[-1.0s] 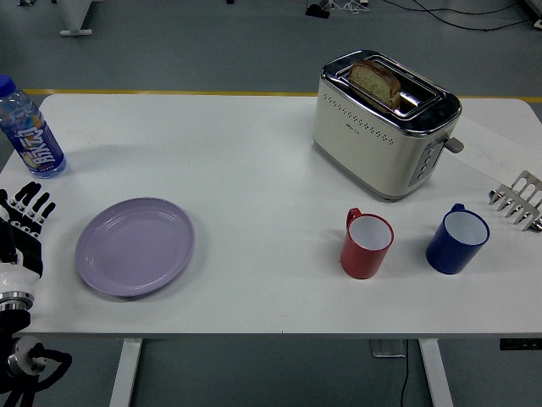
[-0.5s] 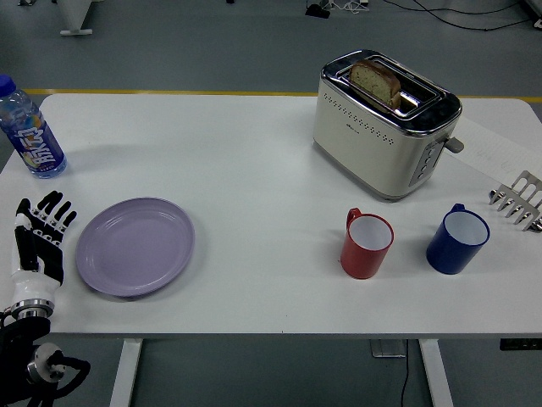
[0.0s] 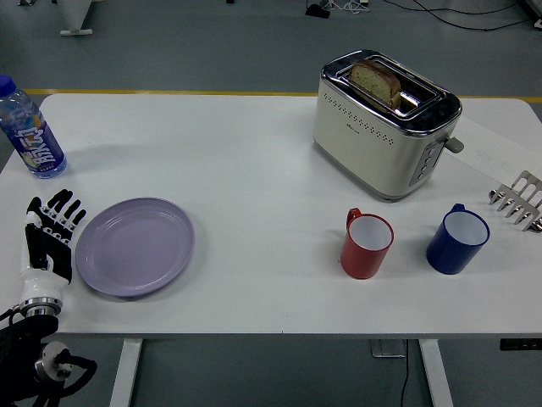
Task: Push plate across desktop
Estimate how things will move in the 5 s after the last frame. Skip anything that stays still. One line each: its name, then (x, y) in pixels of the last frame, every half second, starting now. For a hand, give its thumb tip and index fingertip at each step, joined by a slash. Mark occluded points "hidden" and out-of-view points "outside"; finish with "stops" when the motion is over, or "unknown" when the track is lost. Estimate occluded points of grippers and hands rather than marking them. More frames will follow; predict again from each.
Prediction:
purple plate: (135, 247) (146, 245) (172, 250) (202, 259) (231, 270) (258, 282) stops
black and white robot hand: (36, 199)/(65, 191) (58, 201)/(86, 192) (91, 204)/(118, 197) (124, 208)/(151, 201) (155, 212)/(183, 205) (185, 215)/(213, 209) (158, 200)/(185, 193) (79, 172)/(109, 169) (14, 160)/(46, 157) (0, 166)/(25, 164) (0, 167)/(20, 165)

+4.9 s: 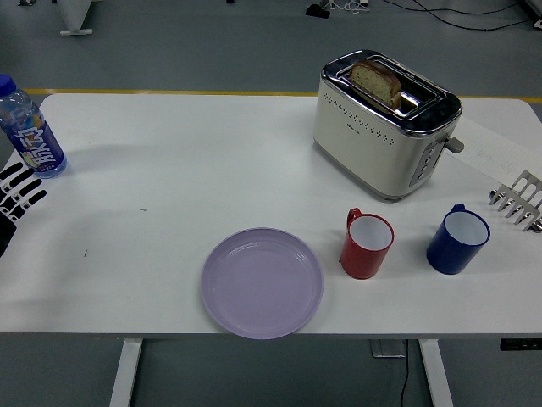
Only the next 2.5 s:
black and white robot hand: (0, 167)/(21, 165) (0, 165)/(16, 164) (0, 161)/(21, 158) (0, 158)/(28, 154) (3, 159)/(37, 157) (4, 158)/(40, 157)

